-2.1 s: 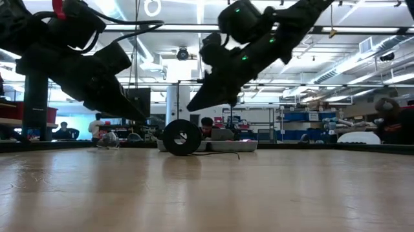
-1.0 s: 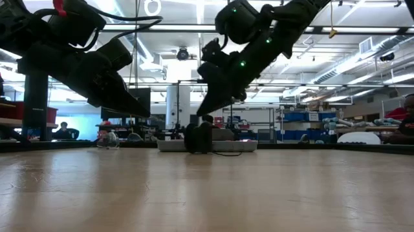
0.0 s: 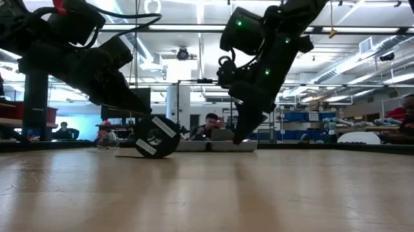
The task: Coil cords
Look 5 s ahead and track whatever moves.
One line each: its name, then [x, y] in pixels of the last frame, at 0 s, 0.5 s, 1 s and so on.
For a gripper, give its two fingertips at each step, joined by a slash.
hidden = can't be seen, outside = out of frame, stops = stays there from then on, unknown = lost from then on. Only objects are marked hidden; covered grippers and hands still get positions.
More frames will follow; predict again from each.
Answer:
black wire spool: [157, 137] [169, 137] [185, 137] [197, 137] stops
black cord: [131, 157] [140, 155] [150, 153] [158, 152] stops
robot's right gripper: [236, 143]/[236, 143] [243, 136]/[243, 136] [264, 146]/[264, 146] [258, 154]/[258, 154] stops

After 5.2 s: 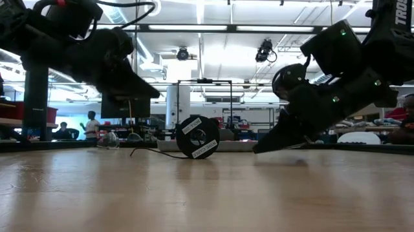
black wire spool: [197, 137] [197, 137] [182, 137] [176, 137] [187, 137] [200, 138] [214, 138] stops
black cord: [158, 152] [158, 152] [149, 154] [145, 154] [146, 147] [154, 144] [163, 143] [167, 143] stops
robot's left gripper: [158, 96]/[158, 96] [160, 88]/[160, 88] [152, 92]/[152, 92] [145, 105]/[145, 105] [150, 119]/[150, 114] [174, 127]/[178, 126] [197, 145]/[199, 144] [208, 127]/[208, 127] [201, 105]/[201, 105] [194, 97]/[194, 97] [205, 107]/[206, 106]
robot's right gripper: [254, 150]/[254, 151] [240, 129]/[240, 130] [197, 110]/[197, 110] [196, 104]/[196, 104] [223, 130]/[223, 129] [262, 153]/[262, 154] [267, 152]/[267, 152] [265, 149]/[265, 150] stops

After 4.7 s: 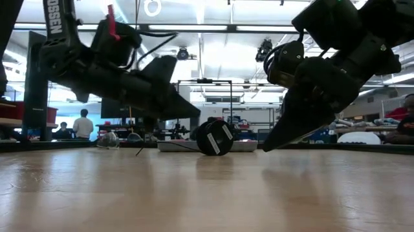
black wire spool: [215, 138] [215, 138] [215, 138] [217, 138] [221, 138] [224, 138] [224, 138] [224, 138] [224, 138] [230, 137] [226, 137]
black cord: [167, 143] [167, 143] [167, 143] [169, 143] [173, 143] [176, 144] [176, 144] [176, 144] [176, 144] [196, 145] [196, 148]
robot's left gripper: [199, 113]/[199, 113] [206, 104]/[207, 102] [203, 108]/[207, 103] [203, 126]/[208, 123] [205, 130]/[205, 130] [206, 128]/[206, 128] [208, 128]/[208, 127] [206, 128]/[207, 127] [210, 128]/[213, 126] [214, 135]/[214, 135] [210, 142]/[210, 142]

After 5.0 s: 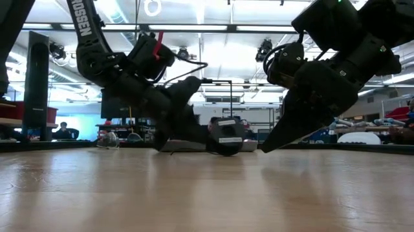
black wire spool: [226, 137] [226, 139] [223, 146] [223, 146] [223, 146] [223, 146] [223, 146] [223, 146] [217, 147] [212, 150] [199, 151]
black cord: [196, 148] [196, 148] [199, 145] [199, 145] [199, 145] [199, 145] [199, 145] [199, 145] [196, 146] [190, 148] [175, 150]
robot's left gripper: [210, 142]/[210, 142] [208, 142]/[209, 140] [201, 148]/[204, 142] [195, 125]/[197, 121] [197, 113]/[197, 113] [223, 114]/[223, 114] [218, 112]/[224, 112] [217, 122]/[226, 124] [205, 137]/[215, 141] [197, 140]/[210, 142] [178, 139]/[197, 141]
robot's right gripper: [264, 150]/[264, 150] [264, 150]/[264, 150] [264, 150]/[264, 150] [265, 150]/[264, 150] [265, 151]/[265, 151] [266, 152]/[266, 152] [272, 156]/[271, 156] [272, 157]/[272, 157] [275, 159]/[275, 159] [306, 149]/[306, 149] [323, 117]/[323, 118]

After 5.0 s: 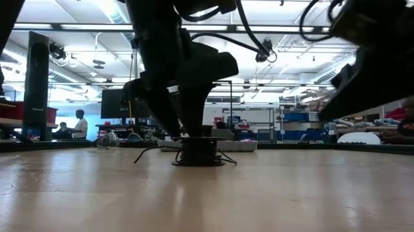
black wire spool: [199, 151] [195, 151] [171, 151] [147, 150] [127, 150] [127, 150] [118, 149] [107, 149] [109, 148] stops
black cord: [175, 150] [171, 149] [167, 149] [162, 149] [158, 149] [159, 148] [181, 150] [226, 153] [264, 151] [272, 150] [272, 150]
robot's left gripper: [178, 139]/[197, 141] [173, 136]/[193, 138] [145, 135]/[163, 142] [111, 142]/[128, 142] [112, 151]/[130, 147] [114, 150]/[132, 146] [102, 142]/[118, 141] [97, 137]/[112, 136] [97, 137]/[112, 136] [97, 135]/[112, 135] [98, 145]/[114, 143]
robot's right gripper: [323, 117]/[323, 118] [244, 116]/[244, 118] [232, 118]/[234, 121] [230, 118]/[231, 120] [177, 120]/[179, 121] [167, 144]/[170, 144] [208, 162]/[208, 162] [384, 128]/[384, 128] [275, 77]/[272, 78] [192, 127]/[195, 125] [183, 147]/[187, 144]

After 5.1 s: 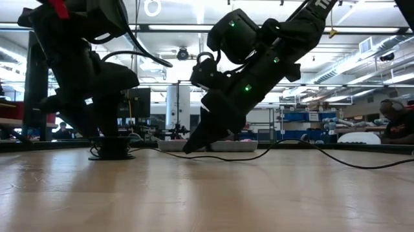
black wire spool: [113, 148] [110, 148] [107, 149] [106, 149] [108, 149] [110, 149] [117, 149] [126, 149] [136, 148] stops
black cord: [272, 150] [308, 153] [344, 156] [359, 159] [341, 162] [324, 165] [317, 164] [317, 160] [317, 156] stops
robot's left gripper: [98, 145]/[114, 143] [98, 146]/[114, 143] [93, 147]/[108, 145] [93, 147]/[109, 145] [97, 147]/[113, 144] [99, 147]/[116, 143] [99, 146]/[116, 143] [98, 145]/[114, 142] [109, 126]/[124, 123] [116, 122]/[132, 119] [123, 126]/[139, 122]
robot's right gripper: [185, 150]/[188, 148] [211, 174]/[211, 173] [413, 107]/[413, 107] [360, 69]/[359, 70] [196, 85]/[199, 86] [161, 139]/[165, 137] [225, 162]/[225, 162] [389, 98]/[389, 98] [366, 81]/[361, 82] [237, 121]/[236, 119] [194, 140]/[197, 136]

